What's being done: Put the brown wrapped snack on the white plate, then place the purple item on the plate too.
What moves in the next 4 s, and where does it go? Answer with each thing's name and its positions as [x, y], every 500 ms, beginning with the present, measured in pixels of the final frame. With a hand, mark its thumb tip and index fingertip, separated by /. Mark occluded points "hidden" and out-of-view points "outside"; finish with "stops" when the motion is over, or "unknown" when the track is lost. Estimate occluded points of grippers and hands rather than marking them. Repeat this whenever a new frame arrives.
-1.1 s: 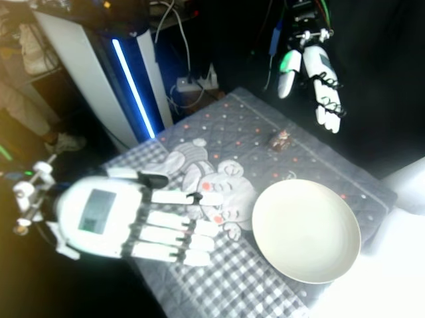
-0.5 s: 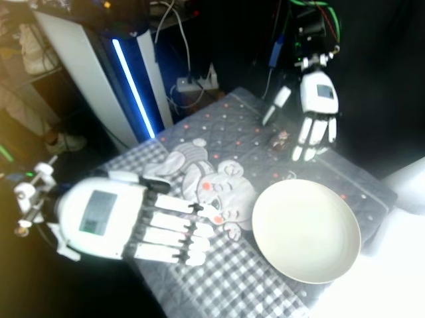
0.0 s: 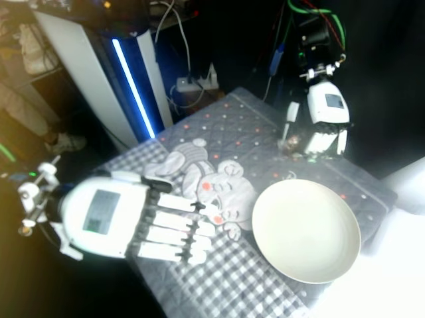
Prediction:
brown wrapped snack: [291, 144] [292, 167] [302, 204] [312, 233] stops
left robot hand: [171, 189]/[218, 214] [173, 192]/[219, 217] [172, 194]/[219, 216] [171, 204]/[211, 221] [172, 220]/[197, 233] [184, 212]/[216, 219] [212, 185]/[275, 193] [240, 158]/[333, 166] [256, 142]/[369, 150]
right robot hand: [282, 144]/[303, 155] [284, 165]/[310, 180] [280, 168]/[319, 198] [272, 149]/[316, 189] [264, 123]/[299, 156] [263, 117]/[301, 149] [262, 110]/[304, 140] [261, 102]/[308, 131] [260, 97]/[310, 126]

